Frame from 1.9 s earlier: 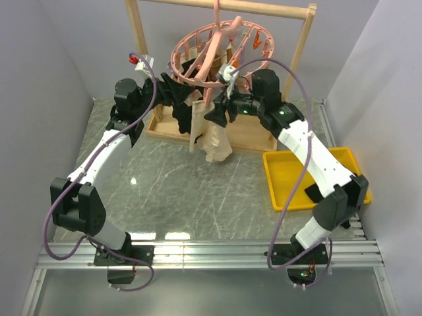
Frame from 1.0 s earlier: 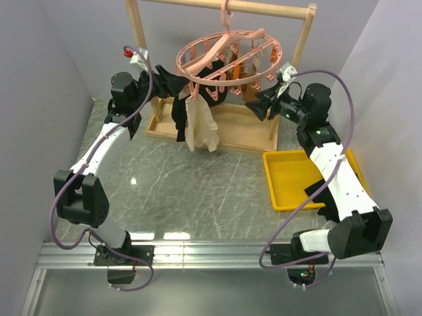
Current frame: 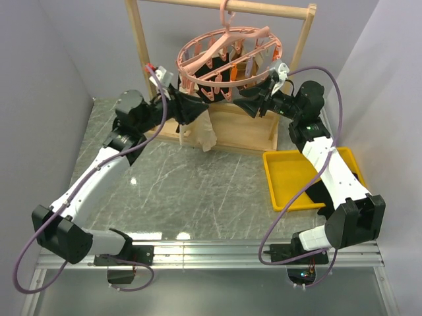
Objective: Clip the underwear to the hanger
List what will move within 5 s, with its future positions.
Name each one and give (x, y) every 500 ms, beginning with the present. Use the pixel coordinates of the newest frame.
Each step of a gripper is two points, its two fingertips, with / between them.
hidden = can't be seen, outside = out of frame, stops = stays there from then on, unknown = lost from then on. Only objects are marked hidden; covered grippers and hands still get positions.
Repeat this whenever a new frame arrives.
beige underwear: (198, 123) (199, 123) (200, 122) (201, 121) (200, 122) (198, 122) (196, 122) (193, 121) (193, 119) stops
robot's left gripper: (202, 100)/(208, 105) (218, 95)/(224, 98) (220, 90)/(225, 91) (221, 89)/(223, 90) (222, 89)/(222, 89) (223, 89)/(224, 89) (216, 87)/(224, 89) (216, 87)/(224, 89) (216, 87)/(222, 87) (215, 86)/(222, 86) (218, 85)/(218, 85)
robot's right gripper: (233, 100)/(238, 92) (231, 99)/(235, 91) (228, 99)/(232, 92) (228, 99)/(232, 92) (229, 95)/(235, 87) (226, 96)/(230, 90) (221, 95)/(222, 92) (217, 96)/(219, 93) stops

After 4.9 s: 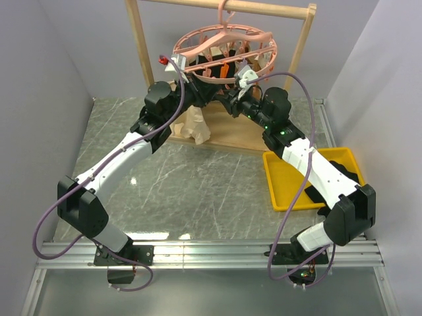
beige underwear: (191, 118) (192, 116) (190, 115) (184, 114) (185, 114) (186, 114) (189, 113) (186, 114) (180, 115) (183, 114) (183, 114)
robot's left gripper: (217, 85)/(219, 85) (217, 84)/(217, 84) (214, 83)/(215, 83) (210, 83)/(210, 83) (213, 85)/(213, 85) stops
robot's right gripper: (216, 96)/(218, 93) (220, 120)/(226, 113) (214, 137)/(217, 135) (203, 105)/(205, 105) (190, 105)/(191, 107) (194, 121)/(194, 121) (206, 102)/(208, 103) (198, 103)/(204, 108) (186, 111)/(188, 118) (185, 110)/(184, 111) (193, 113)/(193, 114)

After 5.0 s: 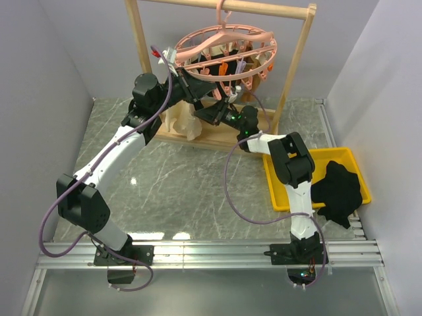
beige underwear: (183, 114) (187, 111) (186, 113) (186, 112) (190, 111) (196, 111) (189, 116) (180, 120) (180, 119) (183, 115) (185, 118)
robot's right gripper: (194, 112)/(195, 113) (200, 107)/(203, 111) (200, 117)/(206, 127) (198, 117)/(200, 130) (199, 118)/(199, 118) (213, 114)/(213, 114) (193, 148)/(193, 148) (176, 152)/(176, 152) (173, 143)/(173, 142) (177, 148)/(178, 137) (183, 160)/(188, 145)

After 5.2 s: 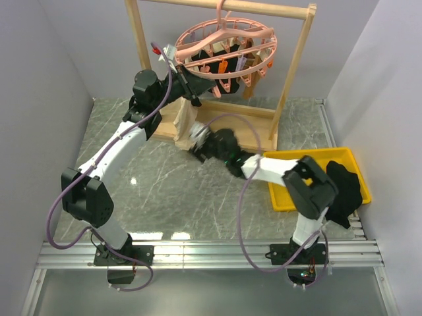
beige underwear: (185, 118) (187, 121) (187, 121) (188, 120) (188, 119) (188, 119) (189, 118) (190, 118) (196, 117) (202, 117) (207, 118)
robot's right gripper: (190, 150)/(199, 136) (201, 125)/(208, 127) (202, 108)/(202, 115) (201, 106)/(201, 114) (197, 103)/(195, 112) (195, 111)/(195, 120) (189, 106)/(187, 116) (195, 113)/(195, 113) (216, 113)/(216, 113) (221, 112)/(221, 112) (219, 117)/(219, 117)

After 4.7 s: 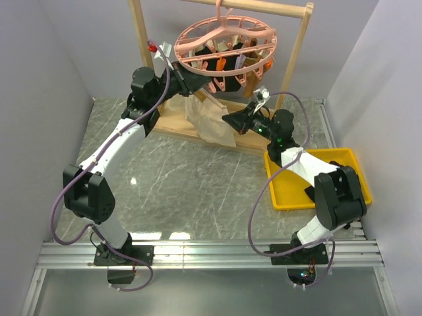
robot's left gripper: (209, 78)/(209, 78) (208, 82)/(209, 82) (210, 84)/(210, 84) (210, 84)/(210, 84) (212, 85)/(213, 85) (213, 85)/(213, 85) (213, 85)/(213, 85) (213, 85)/(213, 85) (213, 85)/(214, 85) stops
robot's right gripper: (223, 116)/(223, 116) (217, 115)/(217, 115) (220, 109)/(220, 109) (221, 108)/(221, 108) (217, 106)/(217, 106) (215, 107)/(215, 107) (216, 106)/(216, 106) (217, 105)/(217, 105) (216, 101)/(216, 101) (215, 100)/(215, 100) (216, 97)/(216, 97)

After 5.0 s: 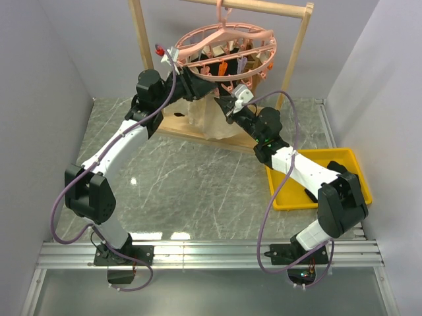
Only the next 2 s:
beige underwear: (210, 114) (208, 112) (211, 109) (216, 114) (232, 115)
robot's left gripper: (211, 85)/(216, 85) (200, 84)/(214, 86) (168, 101)/(186, 106) (143, 127)/(165, 129) (139, 137)/(162, 139)
robot's right gripper: (216, 97)/(216, 97) (219, 93)/(219, 93) (230, 91)/(230, 91) (237, 105)/(247, 99) (258, 132)/(274, 123)

